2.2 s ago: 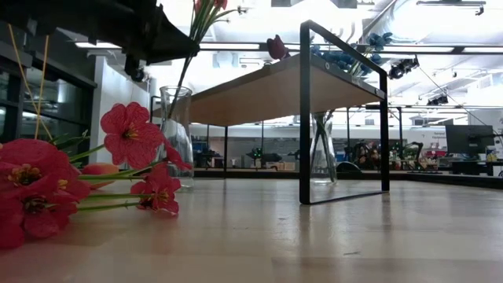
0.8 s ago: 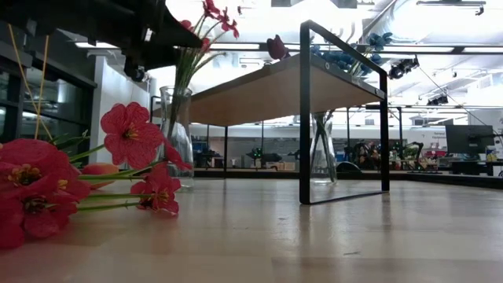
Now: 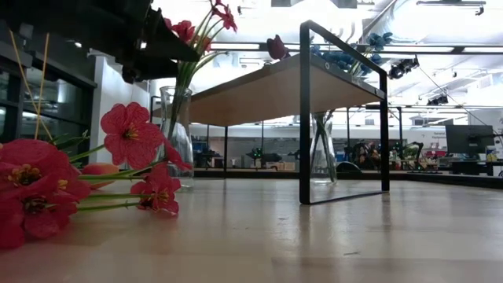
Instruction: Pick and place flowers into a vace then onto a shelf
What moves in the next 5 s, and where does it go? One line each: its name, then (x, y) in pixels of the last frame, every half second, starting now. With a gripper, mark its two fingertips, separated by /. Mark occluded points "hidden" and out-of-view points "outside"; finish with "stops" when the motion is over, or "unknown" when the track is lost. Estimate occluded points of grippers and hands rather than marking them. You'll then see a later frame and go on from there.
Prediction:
robot's left gripper: (189, 73)/(199, 56) (165, 78)/(172, 60) (156, 46)/(154, 14) outside (82, 11)/outside (32, 27)/outside outside/(11, 31) outside/(14, 69) (5, 131)/(24, 107) (5, 164)/(28, 151) outside/(5, 191)

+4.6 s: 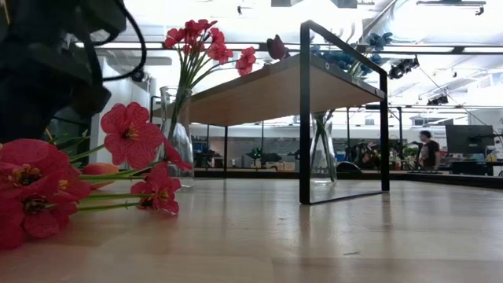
orange-red tulip: (57, 178) (57, 178) (57, 178) (57, 178) (48, 178) (58, 163) (70, 146) (81, 128) (87, 96) (108, 63) (137, 21)
robot's left gripper: outside/(24, 161) outside outside outside outside (13, 179)/(17, 179) (79, 142)/(82, 142) (78, 129)/(81, 130) (93, 101)/(96, 100) (124, 40)/(127, 39) outside

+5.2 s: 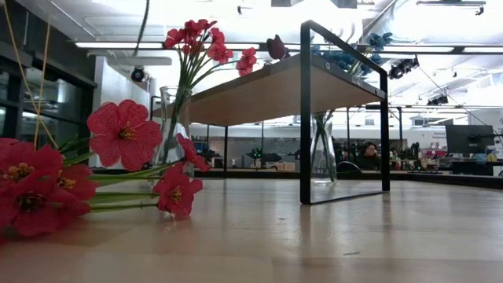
orange-red tulip: (146, 6) (152, 6) (156, 9) (159, 13) (161, 18) (165, 28) (167, 39) (169, 49) (167, 59) (167, 64) (167, 67)
robot's left gripper: outside outside outside outside outside outside outside (167, 9)/(169, 8) (166, 22)/(171, 20) (165, 29)/(172, 26) (165, 32)/(172, 29)

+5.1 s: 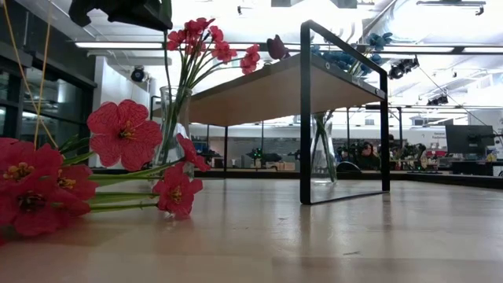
orange-red tulip: (167, 67) (167, 68) (168, 73) (171, 74) stops
robot's left gripper: (165, 32)/(172, 29) (164, 32)/(175, 27) (158, 40)/(181, 29) (147, 53)/(172, 45) (119, 36)/(139, 20) (26, 60)/(32, 35) outside outside outside outside outside

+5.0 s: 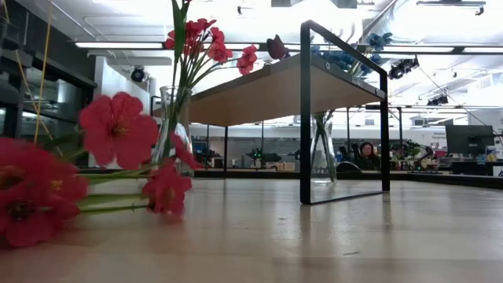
red blossom bunch: (75, 176) (69, 171) (122, 33) hidden hidden hidden hidden hidden hidden hidden hidden

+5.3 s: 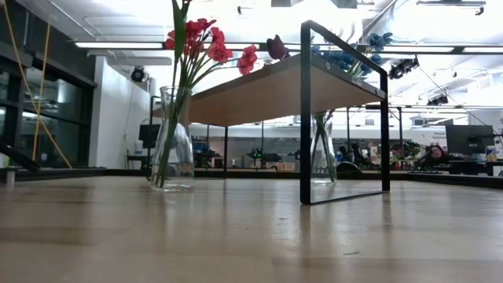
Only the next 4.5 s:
red blossom bunch: hidden hidden hidden hidden hidden hidden (143, 2) (151, 4) (152, 5) (160, 9)
robot's left gripper: outside outside outside outside outside outside outside outside outside (164, 6)/(165, 2)

